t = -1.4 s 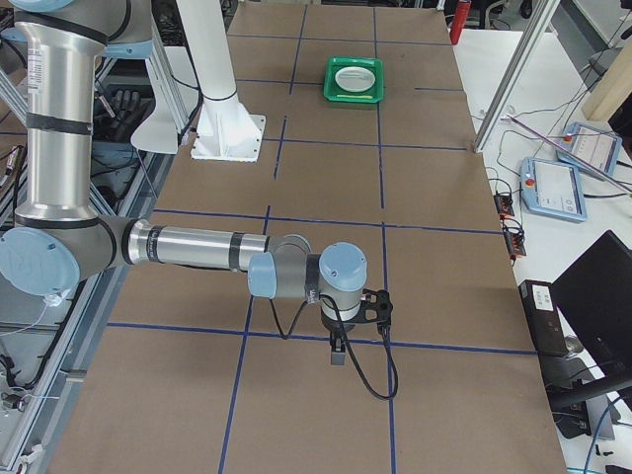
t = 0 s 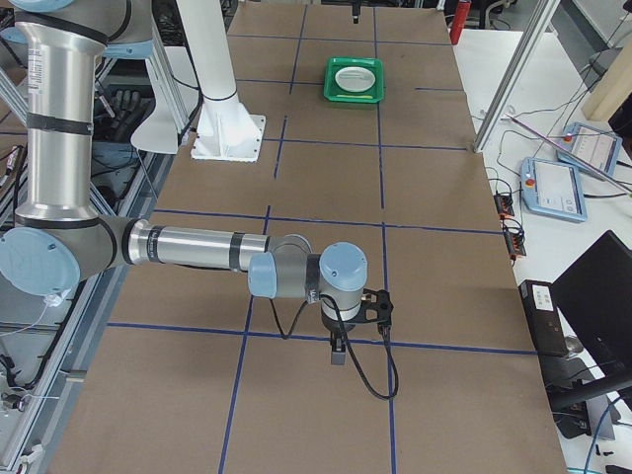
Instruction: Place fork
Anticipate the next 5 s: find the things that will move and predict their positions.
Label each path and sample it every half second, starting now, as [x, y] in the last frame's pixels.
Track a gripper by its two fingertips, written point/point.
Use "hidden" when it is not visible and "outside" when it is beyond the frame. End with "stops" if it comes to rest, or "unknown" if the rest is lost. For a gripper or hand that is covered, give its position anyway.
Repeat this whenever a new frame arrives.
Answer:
small pale plastic fork: [354, 78] [354, 78] [354, 78] [354, 78] [355, 77] [357, 76] [358, 74] [362, 64] [358, 61] stops
right gripper: [355, 24]/[355, 21] [354, 44]/[354, 41] [352, 65]/[352, 62] [351, 78]/[351, 75] [352, 80]/[352, 77] [354, 77]/[354, 75] [355, 75]/[355, 73] [360, 65]/[360, 63] [357, 62]/[357, 60] stops

